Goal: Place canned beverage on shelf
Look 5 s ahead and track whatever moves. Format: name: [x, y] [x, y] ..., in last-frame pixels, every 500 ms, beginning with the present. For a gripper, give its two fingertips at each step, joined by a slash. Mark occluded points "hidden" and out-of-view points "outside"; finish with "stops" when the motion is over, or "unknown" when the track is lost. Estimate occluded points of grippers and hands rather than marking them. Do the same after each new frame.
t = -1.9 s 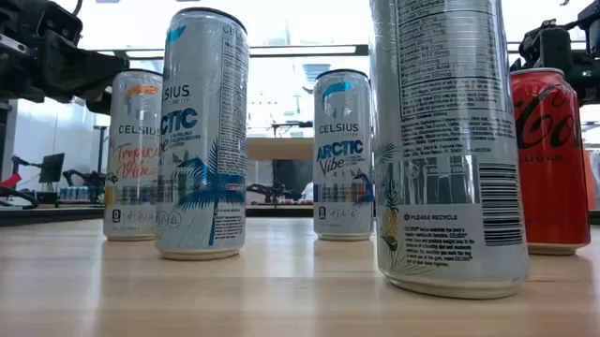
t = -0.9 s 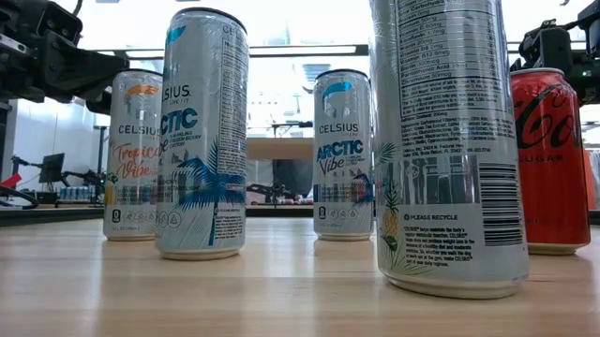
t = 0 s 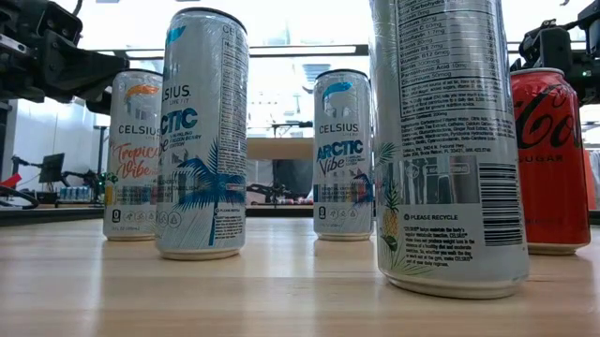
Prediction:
robot's left gripper: [124, 68]/[124, 68] [124, 68]/[124, 68] [124, 68]/[124, 68] [124, 68]/[124, 68] [124, 68]/[124, 68] outside outside [192, 22]/[192, 22] [225, 33]/[225, 33] [225, 65]/[225, 65] [225, 57]/[225, 57]
robot's right gripper: [461, 109]/[461, 109] [461, 109]/[461, 109] [461, 109]/[461, 109] [461, 109]/[461, 109] [461, 109]/[461, 109] [459, 87]/[459, 88] [445, 23]/[445, 23] [433, 32]/[433, 32] [435, 38]/[435, 38] stops

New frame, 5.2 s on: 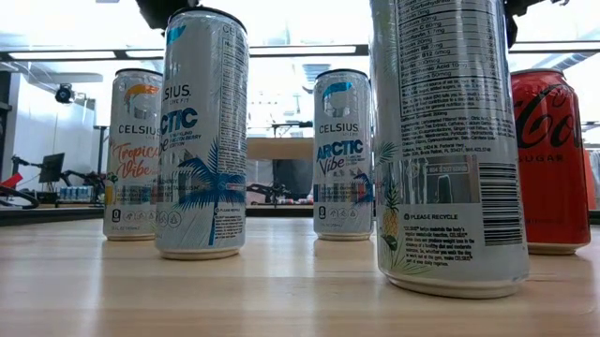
white and orange Celsius Tropical Vibe can: [136, 154] [136, 154] [136, 154] [136, 154] [136, 154] [136, 154] [136, 154] [136, 155] [134, 155] [136, 145] [146, 95]
robot's left gripper: [203, 51]/[203, 51] outside [112, 6]/[108, 2] [140, 42]/[114, 13] [165, 66]/[134, 40] [164, 82]/[133, 60] [162, 93]/[132, 75] [162, 95]/[132, 74] [155, 119]/[127, 103] [152, 119]/[129, 106] [157, 59]/[129, 32]
robot's right gripper: [432, 31]/[432, 31] [410, 17]/[410, 17] [409, 12]/[409, 12] [413, 1]/[413, 1] outside [418, 4]/[418, 4] stops

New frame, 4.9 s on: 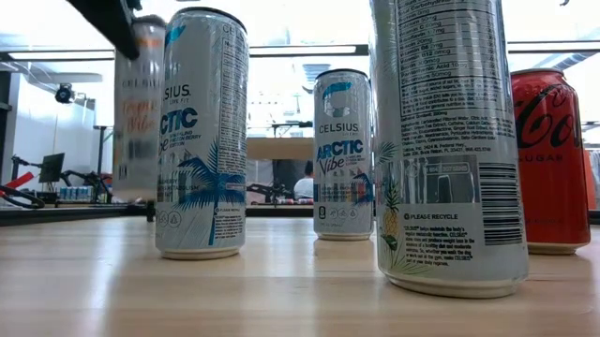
white and orange Celsius Tropical Vibe can: [142, 110] [165, 37] [201, 23] [230, 58] [235, 89] [241, 90] [238, 98] stops
robot's left gripper: [160, 79]/[134, 58] outside outside [230, 42]/[227, 31] [241, 70]/[238, 62] [246, 74]/[242, 65] [244, 86]/[240, 76] [244, 86]/[241, 77] [244, 89]/[240, 78] [246, 65]/[243, 54] [240, 16]/[238, 4]
robot's right gripper: [420, 6]/[420, 6] [421, 7]/[421, 7] [421, 7]/[421, 7] [421, 7]/[421, 7] [421, 7]/[421, 7] [421, 8]/[421, 8] [421, 8]/[421, 8] [421, 8]/[421, 8] [421, 8]/[421, 8] [421, 8]/[421, 8] outside

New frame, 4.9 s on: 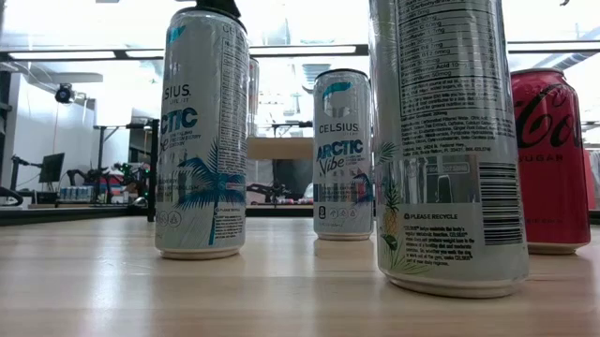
robot's left gripper: [239, 30]/[239, 18] outside [235, 74]/[235, 74] [238, 91]/[238, 91] [240, 88]/[240, 88] [239, 87]/[239, 87] [237, 89]/[237, 89] [237, 95]/[237, 95] [245, 99]/[245, 99] [249, 114]/[249, 114] [244, 116]/[244, 116]
robot's right gripper: outside outside [328, 19]/[328, 19] [292, 67]/[292, 67] [289, 76]/[289, 76] [280, 85]/[280, 85] [278, 65]/[278, 65] [281, 68]/[281, 68] [284, 75]/[285, 75] [287, 79]/[287, 79] [287, 79]/[287, 79]

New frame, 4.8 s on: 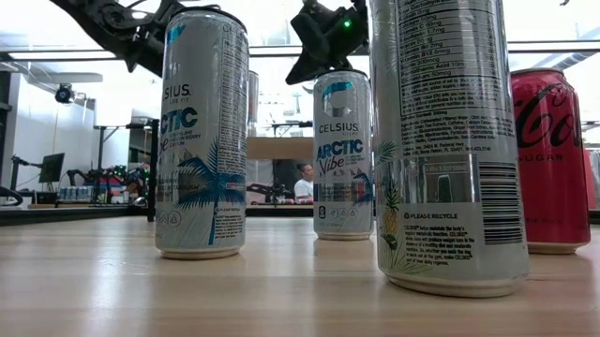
robot's left gripper: [246, 115]/[246, 115] [238, 113]/[238, 113] [227, 107]/[227, 107] [233, 113]/[233, 113] [248, 108]/[248, 108] [251, 118]/[251, 118] [249, 125]/[249, 125] stops

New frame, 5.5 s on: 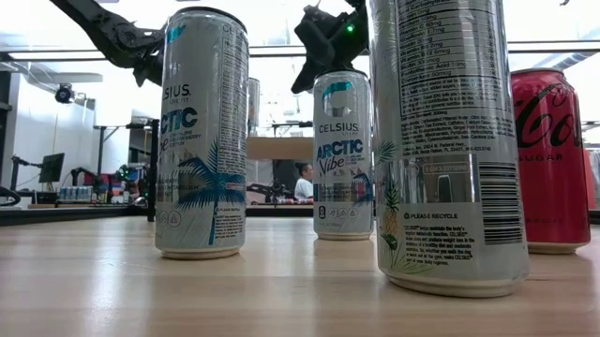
robot's left gripper: [248, 122]/[248, 122] [249, 118]/[249, 118] [245, 96]/[245, 96] [249, 75]/[249, 75] [244, 53]/[244, 53] [241, 31]/[241, 31] [218, 93]/[218, 93] [220, 106]/[220, 106] [230, 109]/[230, 109] [239, 117]/[239, 117] [240, 116]/[240, 116]
robot's right gripper: [293, 88]/[293, 88] [293, 89]/[293, 89] [290, 84]/[290, 84] [290, 82]/[290, 82] [298, 82]/[298, 82] [329, 58]/[329, 58] [368, 57]/[368, 57] [374, 61]/[374, 61] stops

